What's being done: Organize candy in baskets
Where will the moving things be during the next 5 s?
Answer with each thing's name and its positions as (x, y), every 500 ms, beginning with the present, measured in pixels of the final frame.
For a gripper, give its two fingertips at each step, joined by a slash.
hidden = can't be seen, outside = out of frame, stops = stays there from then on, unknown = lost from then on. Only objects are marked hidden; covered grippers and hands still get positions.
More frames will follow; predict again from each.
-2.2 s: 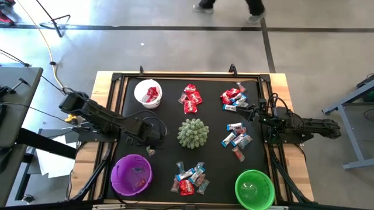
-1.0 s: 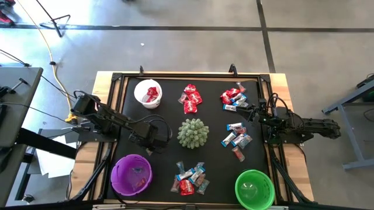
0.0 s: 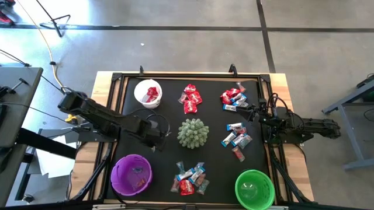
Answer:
clear-wrapped greenish candy: (153, 148) (145, 151) (129, 166) (127, 174) (131, 176) (135, 177) stops
left gripper: (152, 149)/(155, 148) (144, 152)/(147, 151) (125, 167)/(131, 166) (117, 174)/(127, 172) (108, 169)/(117, 168) (98, 164)/(108, 164) (91, 159)/(101, 160) (88, 154)/(97, 155) (87, 151)/(97, 152) (93, 150)/(103, 150) (108, 152)/(117, 151)

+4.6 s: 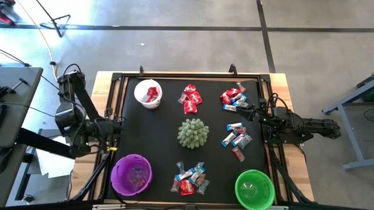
left gripper: (95, 149)/(105, 149) (112, 153)/(122, 152) (128, 153)/(136, 149) (143, 148)/(150, 143) (160, 130)/(165, 123) (178, 111)/(180, 103) (182, 106)/(186, 98) (185, 101)/(191, 95) (185, 102)/(192, 96) (185, 102)/(192, 96) (185, 99)/(191, 93)

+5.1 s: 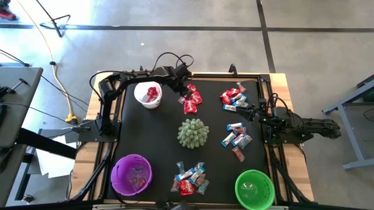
clear-wrapped red candy: (183, 98) (183, 98) (183, 99) (183, 99) (183, 99) (182, 93) (166, 108) (142, 138) (128, 160) (131, 170) (135, 174)
left gripper: (185, 98)/(191, 92) (184, 99)/(191, 93) (183, 102)/(190, 97) (183, 103)/(187, 99) (183, 101)/(186, 98) (181, 95)/(184, 92) (164, 110)/(167, 107) (140, 140)/(144, 137) (125, 161)/(129, 159) (122, 168)/(129, 166) (130, 168)/(140, 163)

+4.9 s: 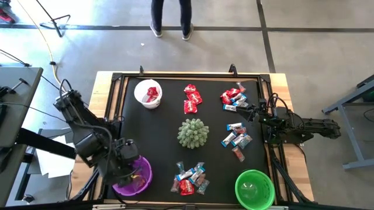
clear-wrapped blue-gray candy: (181, 167) (181, 167) hidden hidden hidden hidden hidden hidden hidden hidden (131, 173)
left gripper: (124, 168)/(134, 164) (153, 166)/(161, 160) (165, 167)/(172, 161) (175, 168)/(182, 163) (177, 170)/(184, 165) (178, 170)/(184, 165) (178, 169)/(183, 166) (179, 168)/(182, 166) (169, 169)/(172, 167) (151, 171)/(155, 169) (134, 173)/(138, 171)

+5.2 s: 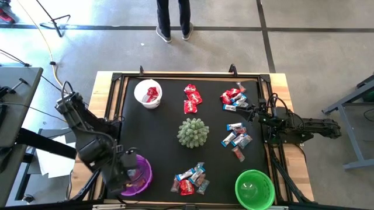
left gripper: (127, 174)/(131, 172) (122, 175)/(132, 172) (144, 176)/(153, 171) (172, 174)/(180, 168) (187, 169)/(194, 163) (188, 168)/(196, 162) (191, 170)/(198, 164) stops

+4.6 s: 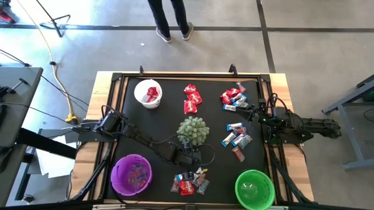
clear-wrapped grayish candy: hidden hidden hidden (198, 168) (179, 168) (161, 168) (142, 170) (134, 173) (140, 174) stops
left gripper: (192, 171)/(199, 166) (193, 170)/(199, 166) (194, 170)/(198, 166) (195, 169)/(198, 167) (177, 169)/(179, 167) (158, 169)/(161, 167) (137, 172)/(143, 169) (126, 174)/(134, 170) (139, 173)/(148, 169) (164, 174)/(172, 169) (171, 179)/(178, 173)

